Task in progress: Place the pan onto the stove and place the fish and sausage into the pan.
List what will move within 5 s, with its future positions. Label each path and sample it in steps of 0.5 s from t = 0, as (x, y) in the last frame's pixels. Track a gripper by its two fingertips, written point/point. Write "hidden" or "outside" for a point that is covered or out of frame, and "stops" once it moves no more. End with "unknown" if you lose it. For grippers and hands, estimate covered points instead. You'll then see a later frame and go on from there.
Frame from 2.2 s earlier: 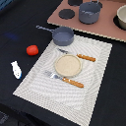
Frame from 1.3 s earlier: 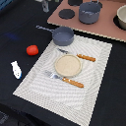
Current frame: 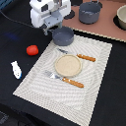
gray pan with long handle: (61, 36) (61, 36) (61, 36) (61, 36) (62, 33) (62, 28) (63, 22) (63, 14) (63, 5) (64, 4) (64, 6)
gripper: (47, 31)/(59, 25) (47, 36)/(60, 31) (46, 39)/(59, 34) (47, 39)/(57, 35) (51, 38)/(53, 37) (53, 35)/(54, 34) (53, 25)/(54, 25) (52, 15)/(52, 15) (55, 7)/(56, 7) (56, 6)/(57, 5) (56, 8)/(57, 8)

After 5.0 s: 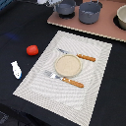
gray pan with long handle: (64, 6) (64, 8) (64, 9) stops
gripper: (56, 8)/(57, 8) (57, 10)/(58, 10) (58, 12)/(58, 12) (58, 8)/(61, 6) (52, 5)/outside (45, 9)/(59, 4) (35, 20)/(51, 14) (20, 32)/(39, 27) (7, 46)/(27, 41) (2, 60)/(22, 55) (4, 65)/(24, 59)

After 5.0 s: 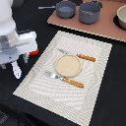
white and blue toy fish: (17, 70) (17, 70) (17, 71) (17, 70) (19, 63) (30, 44) (47, 26) (59, 16) (65, 9) (67, 5) (69, 3)
gripper: (4, 65)/(24, 59) (6, 69)/(25, 63) (9, 70)/(24, 65) (13, 69)/(19, 67) (13, 63)/(20, 61) (26, 41)/(32, 39) (44, 26)/(49, 23) (56, 15)/(60, 12) (62, 8)/(65, 5) (65, 2)/outside (67, 2)/outside

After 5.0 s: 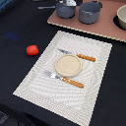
white and blue toy fish: (69, 3) (68, 2) (67, 5) (65, 9) stops
gripper: (67, 2)/outside (66, 1)/outside (66, 1)/outside (64, 3)/outside (60, 6)/outside (53, 15)/(63, 7) (45, 28)/(54, 18) (43, 37)/(44, 25) (38, 49)/(36, 37) (37, 53)/(35, 40) (36, 58)/(34, 45)

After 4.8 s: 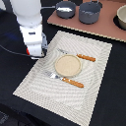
red toy sausage: (32, 50) hidden hidden hidden (42, 43) (51, 22) (58, 4) hidden hidden (69, 1) (68, 2)
gripper: (37, 56)/(35, 43) (34, 59)/(33, 46) (33, 59)/(32, 46) (33, 57)/(32, 49) (41, 50)/(40, 43) (51, 27)/(50, 21) (61, 3)/outside outside outside (70, 4)/outside (71, 1)/outside

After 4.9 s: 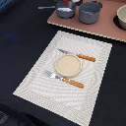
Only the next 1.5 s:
red toy sausage: (69, 1) (68, 4) (68, 7) (67, 9)
gripper: (71, 3)/outside (72, 2)/outside outside (67, 2)/outside

